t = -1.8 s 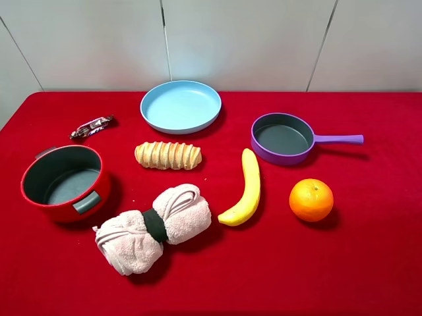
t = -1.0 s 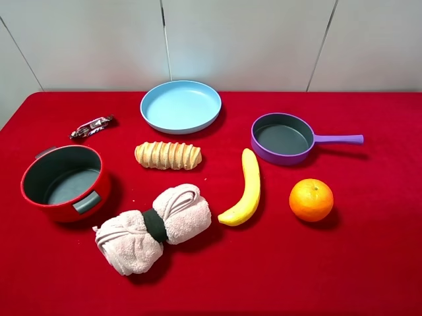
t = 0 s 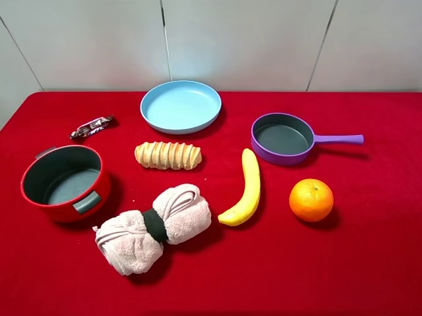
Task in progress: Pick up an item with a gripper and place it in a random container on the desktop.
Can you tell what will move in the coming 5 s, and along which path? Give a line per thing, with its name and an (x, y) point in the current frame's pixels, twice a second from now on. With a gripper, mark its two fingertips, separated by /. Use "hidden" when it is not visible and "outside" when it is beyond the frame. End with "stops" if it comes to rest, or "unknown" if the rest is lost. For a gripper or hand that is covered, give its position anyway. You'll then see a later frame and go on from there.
black robot gripper: outside outside outside outside (354, 94)/(369, 92) (281, 81)/(300, 76) (231, 85)/(251, 76) (209, 103)/(227, 91) (184, 119)/(203, 104) (165, 132)/(183, 114) (163, 147)/(178, 126)

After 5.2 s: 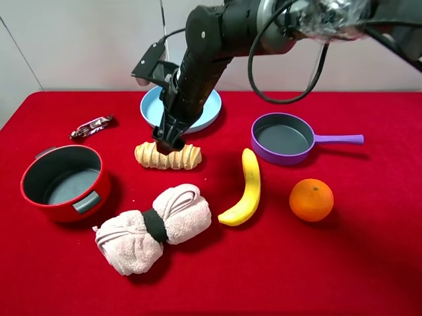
ridged bread roll: (168, 155) (168, 155) (168, 155) (168, 155) (168, 155) (167, 156) (167, 155) (167, 154) (169, 140) (188, 121) (229, 109)
black robot gripper: (163, 153)/(177, 130) (165, 166)/(177, 140) (167, 174)/(179, 149) (167, 177)/(178, 151) (167, 177)/(178, 152) (167, 176)/(176, 156) (167, 174)/(173, 163) (166, 172)/(173, 160) (169, 157)/(176, 147) (187, 134)/(193, 126) (232, 118)/(236, 111)

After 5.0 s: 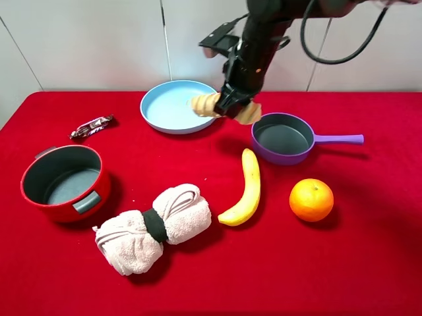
ridged bread roll: (226, 109) (261, 109) (282, 119) (291, 124) (292, 126) (289, 128) (289, 128) (289, 128) (287, 132) (286, 136) (286, 137)
black robot gripper: (229, 118)/(233, 111) (264, 118)/(267, 110) (284, 127)/(286, 119) (293, 131)/(295, 124) (294, 133)/(296, 125) (291, 136)/(293, 128) (291, 135)/(293, 127) (290, 135)/(293, 127) (287, 140)/(293, 125) (283, 144)/(294, 124) (280, 131)/(292, 117)

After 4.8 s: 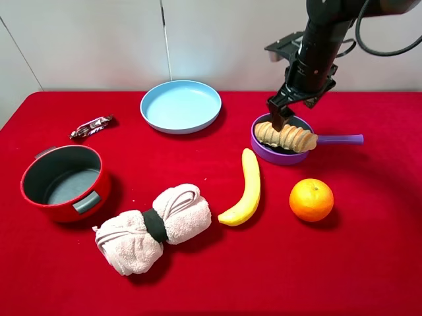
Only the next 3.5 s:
black robot gripper: (278, 131)/(290, 115) (285, 132)/(296, 121) (321, 150)/(334, 142) (365, 174)/(378, 166) (417, 192)/(421, 184) outside outside outside

